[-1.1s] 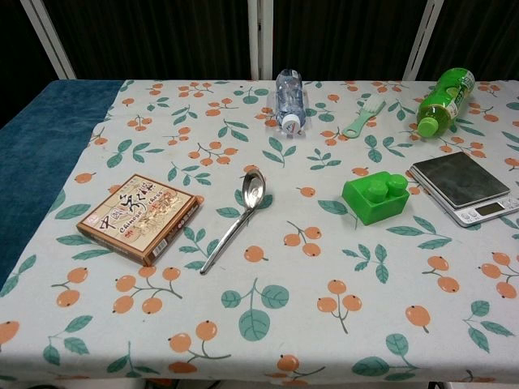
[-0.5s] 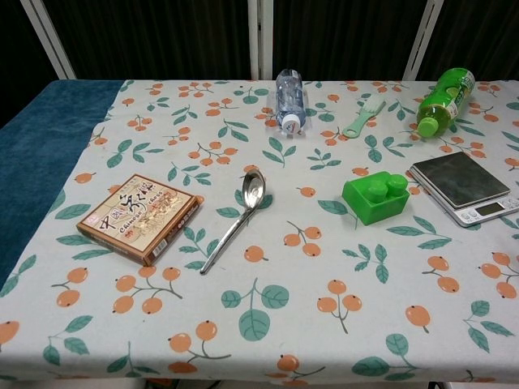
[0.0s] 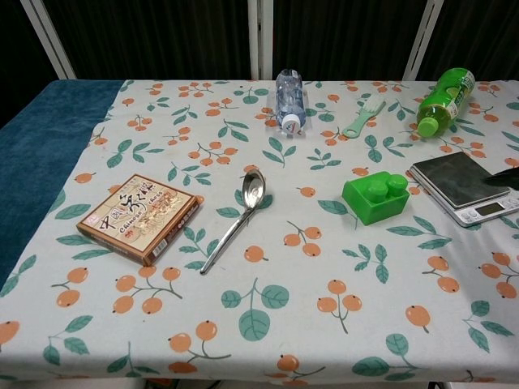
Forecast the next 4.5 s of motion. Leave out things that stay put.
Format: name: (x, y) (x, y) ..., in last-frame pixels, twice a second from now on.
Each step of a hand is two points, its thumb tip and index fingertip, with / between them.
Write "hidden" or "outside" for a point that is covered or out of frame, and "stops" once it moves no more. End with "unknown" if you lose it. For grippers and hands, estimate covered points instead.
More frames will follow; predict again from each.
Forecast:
green toy building block: (375, 197) (375, 197) (375, 197) (375, 197) (375, 197) (375, 197) (375, 197) (375, 195) (413, 151) (450, 151)
five-fingered robot hand: (517, 229)/(483, 181) (505, 235)/(461, 208) (507, 236)/(463, 213) (508, 237)/(463, 216) (506, 227)/(455, 197) (479, 211)/(421, 162) (397, 217)/(343, 154) (374, 218)/(334, 170) (408, 177)/(382, 141) (444, 174)/(423, 143)

